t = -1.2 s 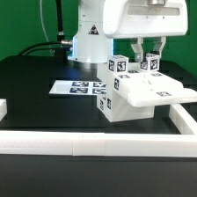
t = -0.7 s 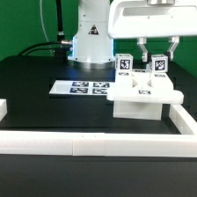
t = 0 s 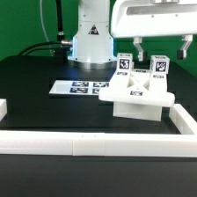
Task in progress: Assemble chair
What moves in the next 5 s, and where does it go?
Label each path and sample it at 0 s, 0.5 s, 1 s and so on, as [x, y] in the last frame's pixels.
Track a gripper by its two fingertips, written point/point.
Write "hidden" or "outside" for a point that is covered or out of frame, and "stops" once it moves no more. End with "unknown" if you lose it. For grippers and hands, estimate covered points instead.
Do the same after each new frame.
gripper: [146, 60]/[176, 59] [147, 61]/[172, 59] [153, 59]/[167, 58] [158, 61]/[170, 58] [161, 63]/[166, 59] [170, 64]/[160, 58] [165, 64]/[158, 61] [162, 64]/[160, 61] [158, 63]/[161, 61] [155, 63]/[164, 62] [153, 63]/[166, 63]

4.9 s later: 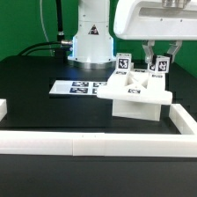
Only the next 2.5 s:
white chair assembly: [137, 91] [138, 90] [140, 89] [142, 88] [144, 86] [143, 86]
white cube nut with markers: [159, 64] [161, 65] [163, 65] [163, 65] [164, 65] [163, 64]
gripper: [154, 63]/[165, 63] [154, 63]/[168, 63] [156, 63]/[170, 64] [157, 63]/[170, 64] [160, 62]/[170, 64] [155, 60]/[177, 63]

